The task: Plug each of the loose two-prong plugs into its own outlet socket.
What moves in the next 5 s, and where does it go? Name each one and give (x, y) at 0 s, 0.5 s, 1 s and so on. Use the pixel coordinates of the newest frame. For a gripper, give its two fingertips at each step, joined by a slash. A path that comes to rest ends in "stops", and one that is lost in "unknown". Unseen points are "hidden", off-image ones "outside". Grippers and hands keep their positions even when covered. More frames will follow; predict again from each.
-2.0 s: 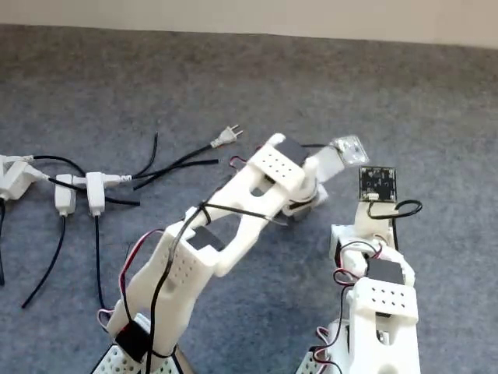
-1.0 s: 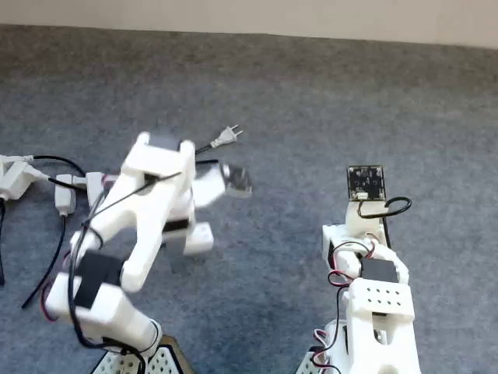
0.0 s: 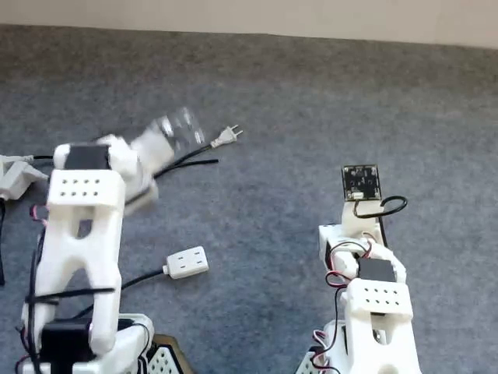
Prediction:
white two-prong plug with black cord: (226, 137) (226, 137) (226, 137) (223, 136) (204, 178) (197, 208) (196, 213) (196, 213) (237, 211) (278, 213) (285, 240)
white outlet block with inserted plug: hidden (100, 191) (100, 191) (92, 193) (59, 222) (46, 242) (44, 245) stops
left gripper: (139, 212)/(117, 189) (195, 156)/(180, 136) (216, 152)/(205, 135) (215, 146)/(207, 134) (190, 186)/(188, 174) (170, 212)/(166, 188) (183, 222)/(179, 197) (187, 227)/(184, 207) (225, 221)/(224, 205) (248, 212)/(248, 199) (172, 200)/(161, 186)
right gripper: (347, 238)/(361, 236) (347, 238)/(361, 236) (343, 238)/(357, 236) (342, 238)/(356, 235) (342, 238)/(356, 235) (342, 238)/(356, 235) (342, 238)/(356, 235) (342, 238)/(356, 235) (372, 237)/(386, 236) (394, 237)/(409, 237) (351, 239)/(367, 233)

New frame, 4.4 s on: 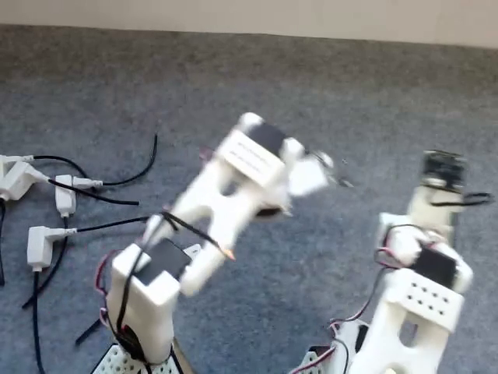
white two-prong plug with black cord: (277, 208) (283, 234) (290, 261) (295, 282) hidden hidden hidden hidden hidden hidden (220, 159)
left gripper: (263, 214)/(265, 201) (187, 202)/(178, 189) (112, 190)/(91, 177) (49, 185)/(21, 171) (40, 206)/(15, 195) (30, 228)/(9, 219) (22, 245)/(4, 238) (24, 245)/(5, 238) (34, 229)/(14, 220) (51, 201)/(29, 190) (67, 173)/(44, 160)
right gripper: (403, 236)/(417, 238) (360, 239)/(375, 234) (316, 242)/(333, 230) (282, 247)/(299, 230) (282, 261)/(298, 244) (283, 276)/(297, 258) (282, 286)/(294, 268) (275, 276)/(285, 264) (260, 248)/(269, 239) (239, 208)/(250, 200) (219, 167)/(230, 161)

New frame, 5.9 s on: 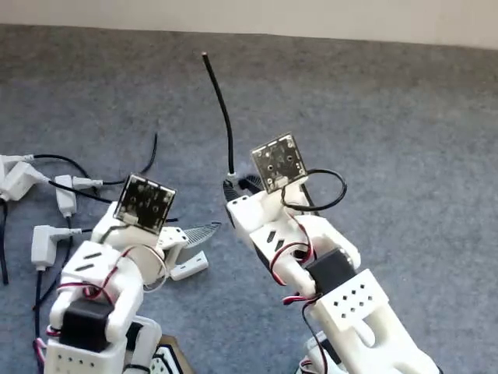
white two-prong plug with black cord: (232, 187) (222, 205) (226, 223) hidden hidden hidden hidden hidden hidden hidden hidden
left gripper: (221, 224)/(173, 220) (226, 235)/(192, 229) (227, 233)/(204, 230) (196, 218)/(163, 216) (165, 204)/(122, 202) (135, 189)/(82, 188) (82, 195)/(48, 191) (30, 202)/(14, 194) (84, 197)/(50, 183) (180, 232)/(142, 214) (213, 256)/(187, 241)
right gripper: (228, 183)/(240, 182) (217, 200)/(230, 199) (223, 216)/(236, 213) (231, 221)/(244, 217) (239, 227)/(252, 221) (247, 232)/(260, 225) (232, 238)/(244, 231) (216, 243)/(227, 236) (235, 223)/(247, 218) (249, 219)/(262, 214) (233, 234)/(245, 228)

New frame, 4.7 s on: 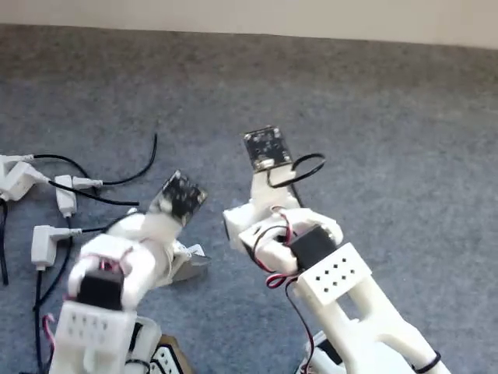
white two-prong plug with black cord: hidden hidden hidden (248, 279) (268, 295) (298, 253) (310, 261) (319, 269) (321, 273) (321, 275) (321, 278)
left gripper: (210, 259)/(181, 241) (216, 253)/(191, 241) (217, 252)/(191, 240) (218, 250)/(191, 239) (212, 247)/(183, 236) stops
right gripper: (247, 225)/(260, 221) (223, 240)/(235, 234) (236, 255)/(248, 247) (250, 270)/(261, 261) (269, 280)/(279, 271) (298, 236)/(310, 231) (344, 239)/(364, 238) (355, 255)/(375, 247) (340, 275)/(351, 256) (340, 283)/(344, 261) (335, 286)/(337, 266)

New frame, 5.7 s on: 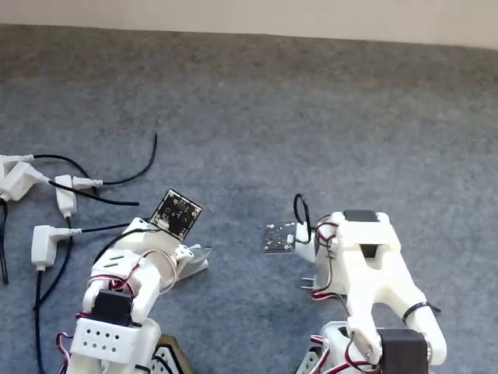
white two-prong plug with black cord: (321, 283) (321, 284) (321, 285) (284, 250) hidden hidden hidden (224, 249) (228, 253) hidden hidden
left gripper: (212, 248)/(183, 237) (212, 248)/(183, 237) (212, 248)/(183, 237) (195, 233)/(164, 227) (193, 230)/(159, 226) (203, 237)/(170, 229) (210, 240)/(179, 227) (214, 242)/(183, 228) (198, 239)/(165, 225) (111, 195)/(70, 184) (29, 199)/(2, 187)
right gripper: (328, 291)/(328, 273) (328, 291)/(328, 275) (328, 292)/(328, 277) (288, 256)/(293, 244) (233, 246)/(241, 234) (219, 259)/(226, 247) (225, 265)/(233, 253) (222, 253)/(231, 242) (226, 260)/(235, 248) (210, 243)/(218, 231) (199, 252)/(200, 238)

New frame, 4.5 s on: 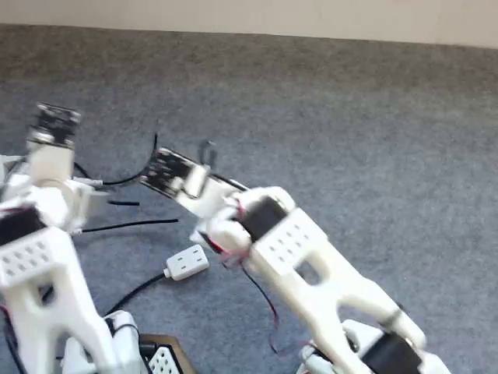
left gripper: (111, 195)/(70, 184) (29, 199)/(2, 187) (22, 204)/(0, 192) (22, 204)/(0, 192) (22, 204)/(0, 192) (22, 205)/(0, 192) (22, 205)/(0, 192) (23, 206)/(0, 192) (25, 210)/(0, 195) (27, 211)/(0, 196) (29, 212)/(0, 196)
right gripper: (210, 243)/(218, 231) (199, 252)/(200, 238) (194, 257)/(194, 243) (192, 264)/(192, 250) (194, 268)/(193, 251) (198, 268)/(197, 247) (202, 269)/(200, 243) (226, 289)/(223, 264) (233, 299)/(230, 273) (230, 296)/(228, 275) (228, 294)/(226, 277)

